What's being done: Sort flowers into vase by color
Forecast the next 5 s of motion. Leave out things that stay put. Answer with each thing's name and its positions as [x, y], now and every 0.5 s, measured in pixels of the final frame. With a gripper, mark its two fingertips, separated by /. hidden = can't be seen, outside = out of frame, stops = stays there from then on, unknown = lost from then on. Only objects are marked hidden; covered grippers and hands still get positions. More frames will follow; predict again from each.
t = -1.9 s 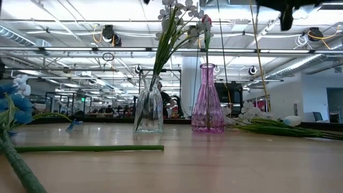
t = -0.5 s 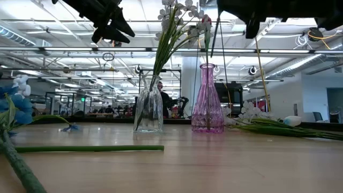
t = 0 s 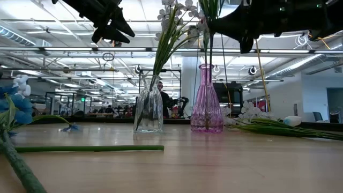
blue flower bunch: [211, 16] [206, 26] [216, 11] [212, 22] [206, 37] [209, 41] [215, 49] [219, 49] [218, 49] [217, 49] [214, 50]
robot's left gripper: [129, 41]/[134, 35] [129, 41]/[134, 35] [129, 41]/[134, 36] [130, 41]/[134, 36] [130, 41]/[134, 35] [130, 41]/[134, 34] [131, 40]/[135, 34] [126, 33]/[129, 26] [123, 21]/[126, 11] [127, 13]/[130, 6] [136, 6]/[137, 6]
robot's right gripper: [209, 27]/[209, 27] [205, 38]/[205, 38] [215, 7]/[215, 7] [207, 34]/[207, 34] [205, 51]/[205, 52] [206, 44]/[208, 49] [223, 27]/[225, 36] [240, 25]/[240, 31] [267, 50]/[267, 50] [276, 57]/[277, 57] [289, 61]/[289, 61]

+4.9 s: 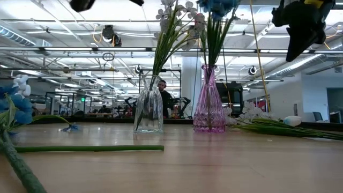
white tulip: [56, 148] [56, 148] [56, 148] [56, 148] [46, 148] [27, 138] hidden [42, 20] [80, 63] [118, 106] [140, 131]
blue flower bunch: [12, 126] [12, 126] [12, 126] [12, 126] [8, 125] [17, 120] [51, 125] stops
robot's left gripper: [142, 3]/[142, 3] [73, 34]/[73, 34] [58, 36]/[60, 35] outside outside outside outside outside [96, 66]/[96, 66] [110, 70]/[104, 73] [91, 70]/[94, 74]
robot's right gripper: [289, 61]/[289, 61] [289, 61]/[289, 61] [288, 61]/[288, 61] [283, 59]/[283, 59] [282, 59]/[282, 59] [281, 58]/[281, 58] [278, 57]/[278, 57] [273, 54]/[273, 54] stops

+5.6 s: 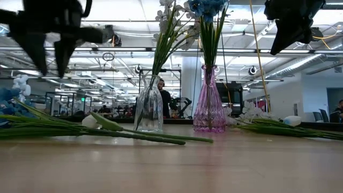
white tulip: [140, 131] [140, 131] [140, 131] [139, 131] [138, 131] [121, 130] [99, 116] [104, 87] [128, 26] [117, 31] [126, 16]
blue flower bunch: [51, 125] [51, 125] [51, 125] [51, 125] [51, 125] [47, 125] [34, 124] [13, 120] stops
robot's left gripper: [46, 75]/[61, 77] [90, 89]/[103, 88] [114, 112]/[125, 109] [107, 118]/[118, 116] [99, 125]/[112, 122] [93, 131]/[105, 129] [94, 129]/[95, 130] [110, 76]/[111, 76] [135, 6]/[135, 6] [135, 15]/[135, 15] outside
robot's right gripper: [273, 55]/[273, 55] [274, 55]/[274, 55] [274, 55]/[274, 55] [274, 55]/[274, 55] [274, 55]/[274, 55] [274, 55]/[274, 55] [274, 55]/[274, 55] [272, 54]/[272, 54] [264, 54]/[264, 54] [265, 61]/[265, 61] [283, 59]/[283, 59]

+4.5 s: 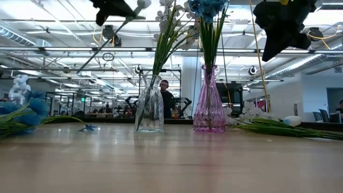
white tulip: [117, 31] [126, 16] [125, 13] [139, 25] [143, 36] [145, 44] [141, 54] [139, 55] [138, 57] stops
robot's left gripper: [135, 15]/[135, 15] outside outside outside [142, 4]/[142, 3] [144, 14]/[143, 6] [137, 14]/[137, 7] [135, 18]/[134, 11] [148, 22]/[146, 13] [145, 31]/[143, 23] [132, 34]/[130, 27]
robot's right gripper: [265, 61]/[265, 61] [283, 59]/[283, 59] [278, 49]/[278, 49] [273, 48]/[273, 48] [273, 48]/[273, 48] [273, 48]/[273, 48] [271, 50]/[271, 50] [267, 50]/[267, 50] stops

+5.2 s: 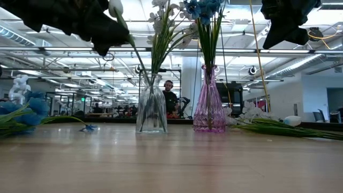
red tulip: hidden hidden hidden hidden hidden hidden hidden hidden [249, 94] [245, 55] [227, 35]
white flower bunch: [279, 124] [279, 124] [279, 124] [279, 124] [279, 124] [279, 124] [279, 124] [282, 124] stops
robot's left gripper: [130, 39]/[127, 32] [121, 35]/[117, 28] [104, 54]/[102, 49] [91, 76]/[93, 72] [94, 78]/[97, 75] [87, 87]/[91, 85] stops
robot's right gripper: [265, 49]/[265, 49] [266, 49]/[266, 49] [268, 57]/[268, 57] [268, 87]/[268, 87] [263, 100]/[263, 100] [238, 103]/[240, 104] [228, 112]/[235, 113] [232, 129]/[235, 130] [225, 85]/[225, 85] [228, 43]/[228, 43] [227, 5]/[227, 5]

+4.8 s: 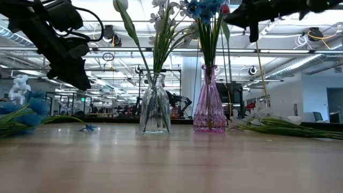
blue flower bunch: [208, 51] [208, 51] [208, 51] [206, 50] [201, 48] [196, 46] [193, 45] [195, 45] [208, 45] [219, 46] [220, 46]
pink glass vase: [209, 102] [209, 102] [209, 102] [207, 102] [203, 101] [199, 100] [196, 100] [197, 99] [211, 99] [222, 100] [222, 100]
red tulip: [205, 68] [205, 68] [205, 68] [204, 67] [200, 65] [196, 64] [194, 63] [196, 62] [208, 62] [218, 63] [218, 63]
red tulip: [228, 42] [225, 26] [227, 18] [225, 15] [221, 14] [217, 12] [209, 15] [205, 21] [213, 29] [223, 33] [223, 35]
robot's right gripper: [222, 21]/[222, 21] outside outside outside outside outside outside outside outside outside/[202, 2] outside

